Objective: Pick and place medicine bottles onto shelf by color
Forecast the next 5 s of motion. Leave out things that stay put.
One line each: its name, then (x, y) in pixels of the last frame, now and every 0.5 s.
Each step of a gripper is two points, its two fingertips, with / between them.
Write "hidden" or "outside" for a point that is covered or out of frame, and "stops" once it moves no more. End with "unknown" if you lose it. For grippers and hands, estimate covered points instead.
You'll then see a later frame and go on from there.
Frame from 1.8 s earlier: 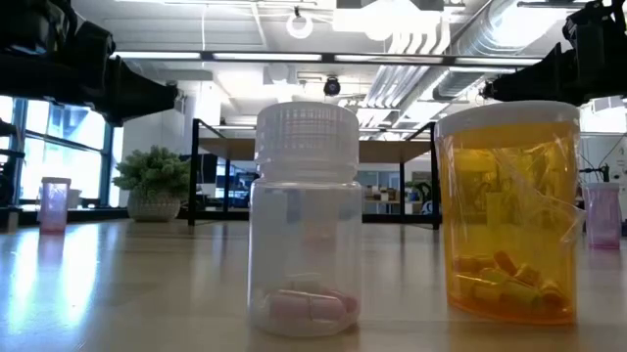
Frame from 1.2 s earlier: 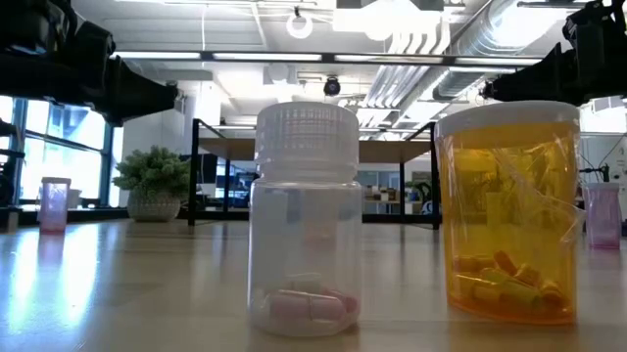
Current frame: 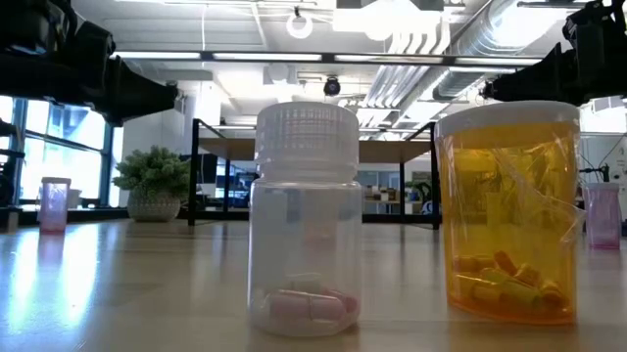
robot's right gripper: (492, 86)/(492, 96) (492, 86)/(492, 96) (492, 86)/(492, 95) (492, 87)/(492, 95) (492, 86)/(492, 96) (492, 85)/(492, 97) (492, 83)/(493, 99) (492, 76)/(492, 99) (494, 26)/(485, 59) outside/(455, 31) (402, 31)/(401, 61)

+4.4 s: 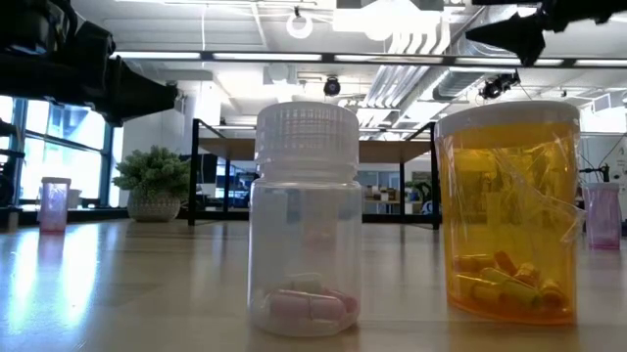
small orange pill bottle: hidden hidden hidden hidden hidden hidden hidden hidden hidden (325, 82) (347, 97)
robot's right gripper: (469, 2)/(463, 34) (416, 30)/(415, 59) (343, 58)/(346, 83) (309, 114)/(315, 131) (313, 141)/(321, 157) (312, 170)/(320, 181) (318, 184)/(325, 192) (316, 192)/(321, 198) (310, 157)/(317, 166) (313, 85)/(323, 92) (367, 67)/(378, 71)

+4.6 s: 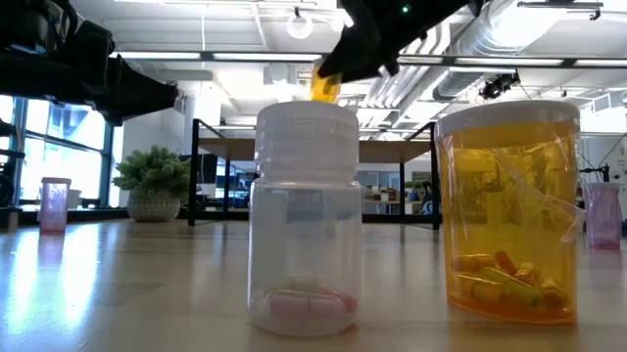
small orange pill bottle: (325, 82) (353, 101) (380, 119) (387, 130) stops
robot's right gripper: (321, 74)/(331, 81) (375, 74)/(387, 78) (379, 111)/(392, 115) (380, 130)/(392, 133) (382, 132)/(394, 135) stops

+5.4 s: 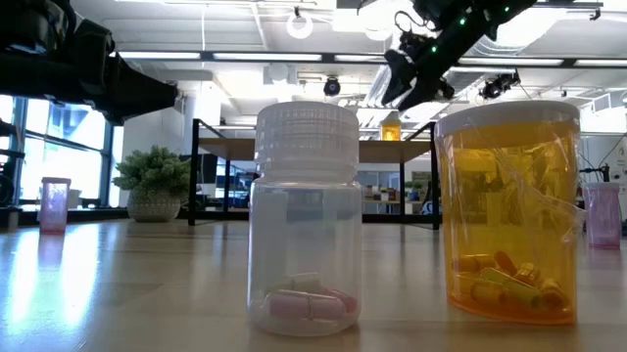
purple pill bottle: (54, 205) (54, 205) (54, 205) (54, 205) (54, 205) (54, 205) (54, 205) (59, 202) (71, 193) (84, 185) (128, 145)
robot's left gripper: (174, 101)/(174, 92) (167, 76)/(166, 64) (179, 67)/(179, 54) (130, 113)/(135, 101) (98, 144)/(103, 134) (83, 149)/(88, 139) (68, 165)/(74, 161) (56, 183)/(62, 184) (51, 189)/(53, 191) (55, 189)/(55, 190) (125, 134)/(125, 131)
robot's right gripper: (382, 102)/(397, 109) (383, 45)/(392, 61) (384, 22)/(390, 42) (384, 22)/(390, 42) (385, 25)/(391, 45) stops

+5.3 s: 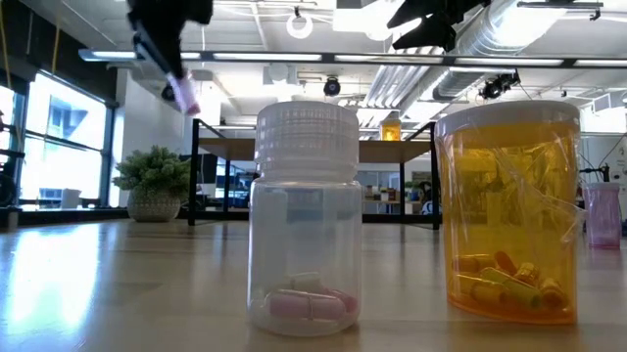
purple pill bottle: (183, 93) (208, 101) (233, 108) (246, 123) (247, 132) stops
robot's left gripper: (181, 84)/(183, 79) (232, 62)/(236, 60) (236, 96)/(240, 94) (239, 121)/(244, 120) (240, 128)/(244, 128) (238, 130)/(244, 129) (239, 129)/(245, 128) (244, 106)/(250, 104) (240, 91)/(246, 88) (241, 92)/(246, 87) (238, 106)/(240, 101)
robot's right gripper: (387, 28)/(393, 47) (389, 33)/(395, 51) (390, 34)/(396, 53) (392, 36)/(398, 55) (392, 36)/(398, 55) (392, 36)/(398, 55) (392, 36)/(398, 55) (392, 36)/(398, 55) (393, 46)/(397, 65) (381, 79)/(380, 94) (357, 117)/(354, 126)

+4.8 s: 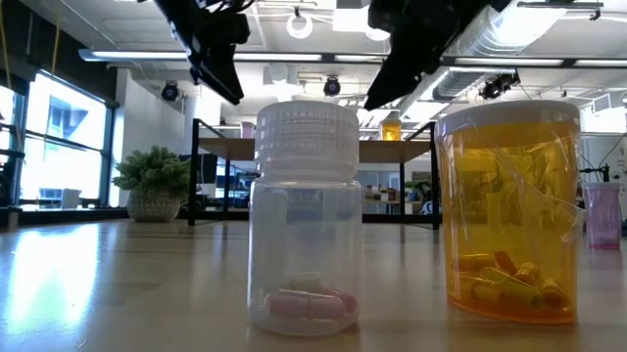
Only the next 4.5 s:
robot's left gripper: (238, 103)/(241, 98) (226, 115)/(227, 109) (228, 111)/(228, 104) stops
robot's right gripper: (369, 100)/(366, 111) (337, 143)/(334, 148) (329, 187)/(329, 185) (331, 198)/(332, 195) (332, 199)/(332, 197) (312, 136)/(314, 137) (338, 62)/(343, 64) (355, 80)/(360, 82) (342, 112)/(348, 113) (338, 127)/(343, 128)

